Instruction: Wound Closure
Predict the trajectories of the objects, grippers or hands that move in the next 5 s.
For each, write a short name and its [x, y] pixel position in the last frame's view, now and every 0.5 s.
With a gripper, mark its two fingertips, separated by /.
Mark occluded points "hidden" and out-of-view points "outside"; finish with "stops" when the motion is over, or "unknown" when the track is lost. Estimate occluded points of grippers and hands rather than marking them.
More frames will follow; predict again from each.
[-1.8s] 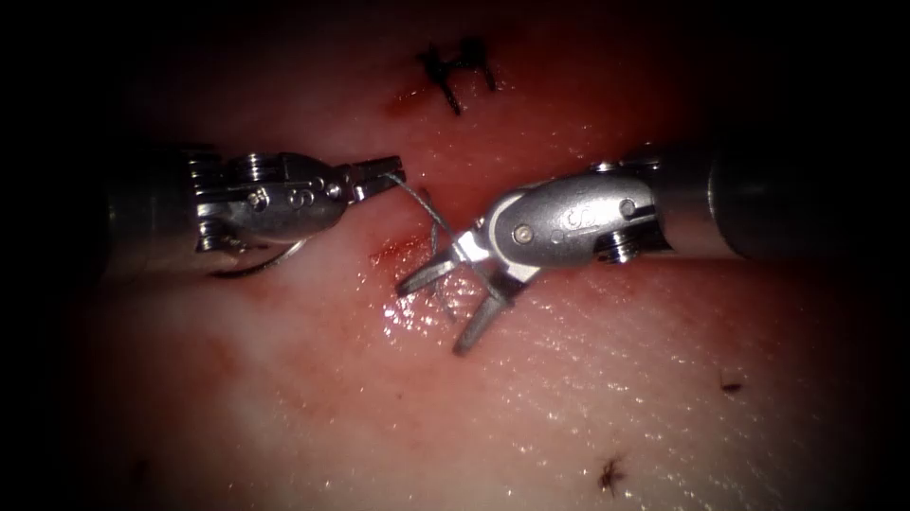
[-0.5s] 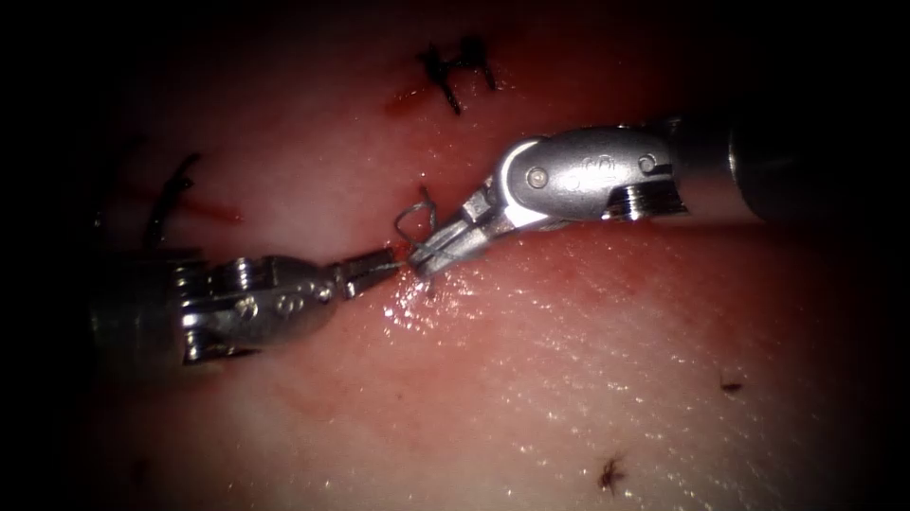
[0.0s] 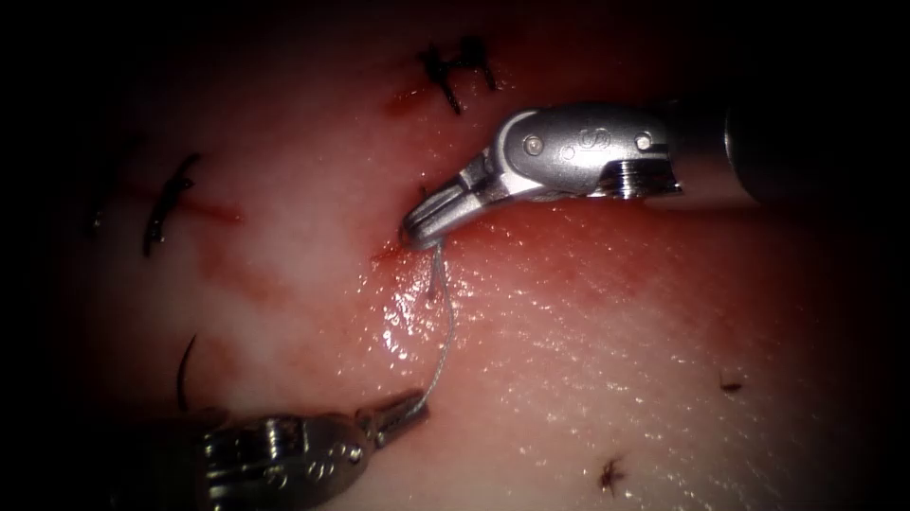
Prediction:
curved suture needle: [239, 409] [253, 451] [220, 476] hidden hidden hidden hidden hidden hidden hidden hidden
gray suture thread: [438, 312] [446, 326] [429, 353] [435, 355] [446, 354] [450, 332] [429, 251] [431, 210] [438, 227] [456, 234] [458, 238]
left gripper: [422, 396]/[427, 412] [441, 447]/[445, 461] [419, 493]/[425, 507] outside outside outside [370, 307]/[376, 329] [355, 187]/[360, 209] [397, 215]/[399, 229] [442, 244]/[444, 254] [449, 255]/[452, 268]
right gripper: [405, 227]/[414, 244] [404, 194]/[412, 209] [401, 200]/[411, 215] [402, 200]/[410, 214] [404, 182]/[414, 210] [406, 122]/[425, 191] [439, 158]/[440, 176] [392, 233]/[394, 250] [369, 220]/[369, 237] [387, 192]/[382, 205] [425, 187]/[402, 202]

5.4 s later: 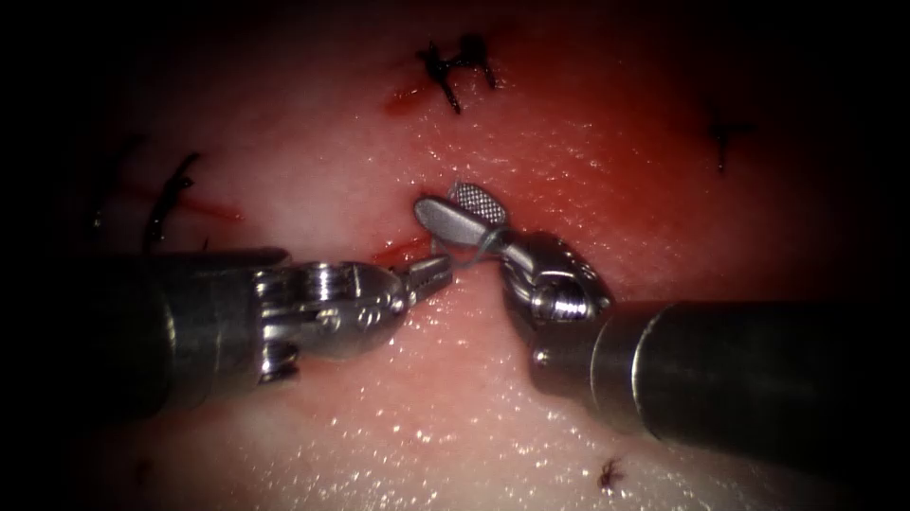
gray suture thread: [455, 241] [452, 241] [443, 235] [433, 228] [428, 224] [441, 227] [444, 237] [452, 244] [448, 242] [445, 247] [444, 252]
left gripper: [448, 261]/[451, 277] [449, 275]/[452, 291] [419, 249]/[422, 265] [388, 223]/[391, 238] [368, 203]/[371, 218] [388, 209]/[392, 224] [410, 237]/[413, 252] [427, 258]/[430, 273] [427, 262]/[430, 278] [419, 266]/[421, 282] [405, 261]/[408, 277]
right gripper: [458, 187]/[418, 207] [442, 180]/[401, 190] [436, 203]/[407, 214] [429, 226]/[413, 238] [419, 240]/[413, 253] [397, 220]/[390, 231] [414, 195]/[406, 204] [447, 176]/[422, 187] [459, 165]/[409, 181] [438, 175]/[403, 186] [429, 188]/[419, 194]

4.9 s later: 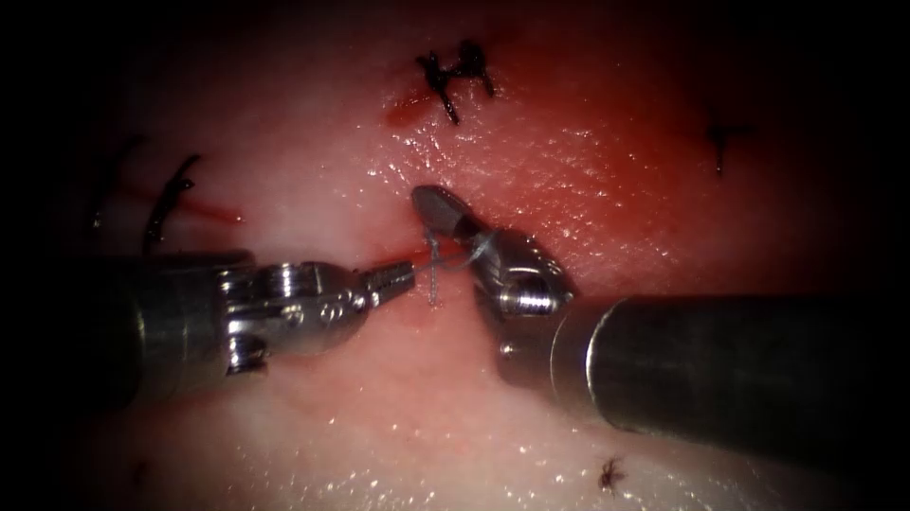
curved suture needle: hidden hidden [225, 231] [236, 173] [249, 110] [262, 48] [257, 48] [224, 141] [190, 196] [156, 228] [132, 257]
gray suture thread: [445, 254] [438, 243] [416, 220] [397, 185] [400, 171] [409, 164] [417, 162] [425, 171] [421, 184] [409, 199] [401, 206]
left gripper: [411, 267]/[414, 282] [383, 236]/[387, 253] [364, 156]/[367, 172] [357, 68]/[359, 82] outside outside outside [370, 72]/[375, 92] [363, 82]/[369, 104] [351, 99]/[358, 123] [339, 120]/[348, 146]
right gripper: [425, 189]/[415, 194] [443, 184]/[433, 190] [435, 213]/[426, 219] [417, 251]/[409, 260] [425, 282]/[417, 292] [438, 313]/[431, 322] [448, 324]/[440, 335] [452, 308]/[440, 323] [452, 266]/[427, 304] [450, 209]/[404, 280] [421, 162]/[372, 239]

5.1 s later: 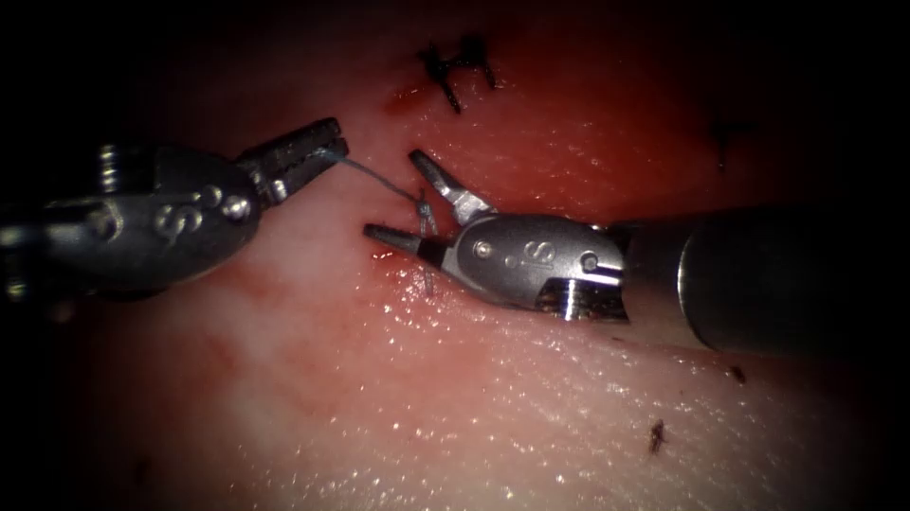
curved suture needle: [128, 263] hidden hidden hidden hidden [276, 439] stops
gray suture thread: [400, 207] [391, 220] [409, 244] [484, 329] [523, 357] [509, 356] stops
left gripper: [337, 125]/[346, 150] [326, 155]/[336, 180] [331, 176]/[341, 202] [378, 272]/[407, 340] [393, 307]/[445, 458] [365, 257]/[408, 430] [443, 203]/[465, 275] [455, 213]/[471, 287] [464, 221]/[476, 282] [446, 223]/[456, 272] [436, 225]/[443, 253]
right gripper: [414, 153]/[365, 230] [378, 129]/[334, 204] [353, 145]/[343, 158] [525, 137]/[488, 189] [642, 128]/[590, 206] [608, 130]/[563, 210] [600, 129]/[556, 211] [579, 135]/[535, 218] [570, 139]/[526, 221] [569, 142]/[525, 225] [563, 148]/[519, 231]

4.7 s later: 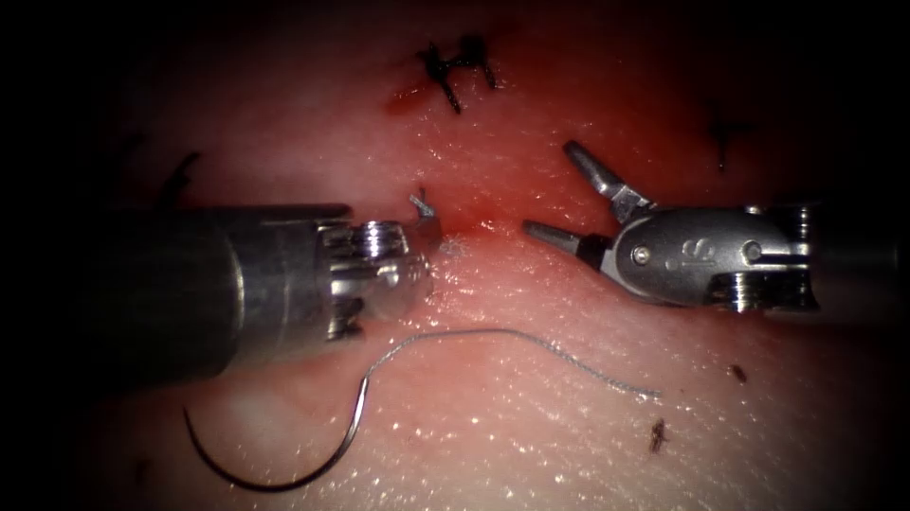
left gripper: [432, 221]/[442, 270] [438, 227]/[444, 241] [464, 220]/[478, 287] [449, 220]/[458, 258] [432, 218]/[436, 233] [406, 212]/[412, 227] [398, 213]/[403, 228] [390, 215]/[395, 229] [382, 216]/[388, 231] [361, 238]/[367, 254] [340, 261]/[346, 277]
right gripper: [569, 145]/[525, 227] [559, 150]/[515, 233] [560, 152]/[516, 233] [555, 157]/[514, 238] [536, 168]/[499, 251] [460, 197]/[437, 283] [399, 182]/[380, 269] [351, 171]/[338, 256] [323, 166]/[318, 244] [369, 162]/[360, 245] [415, 158]/[401, 245]

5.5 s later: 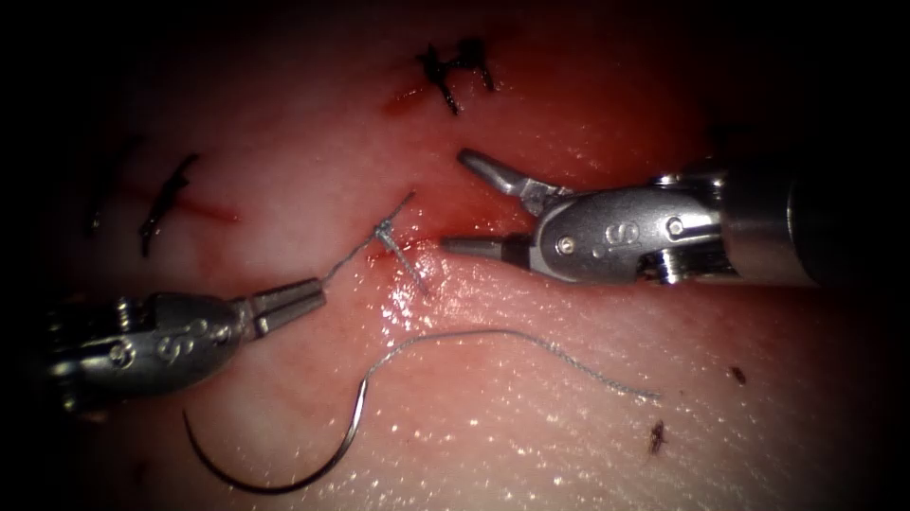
left gripper: [318, 284]/[324, 299] [334, 278]/[340, 293] [345, 280]/[351, 295] [338, 293]/[343, 308] [255, 291]/[261, 305] [185, 282]/[208, 345] [201, 265]/[232, 357] [252, 238]/[276, 326] [303, 211]/[321, 294] [314, 209]/[330, 291] [316, 213]/[330, 295]
right gripper: [461, 153]/[442, 246] [381, 179]/[365, 269] [299, 193]/[289, 280] [279, 199]/[273, 282] [440, 162]/[423, 253] [605, 123]/[577, 213] [641, 131]/[616, 221] [632, 161]/[613, 257] [623, 190]/[610, 292] [630, 194]/[618, 298] [640, 192]/[628, 297]

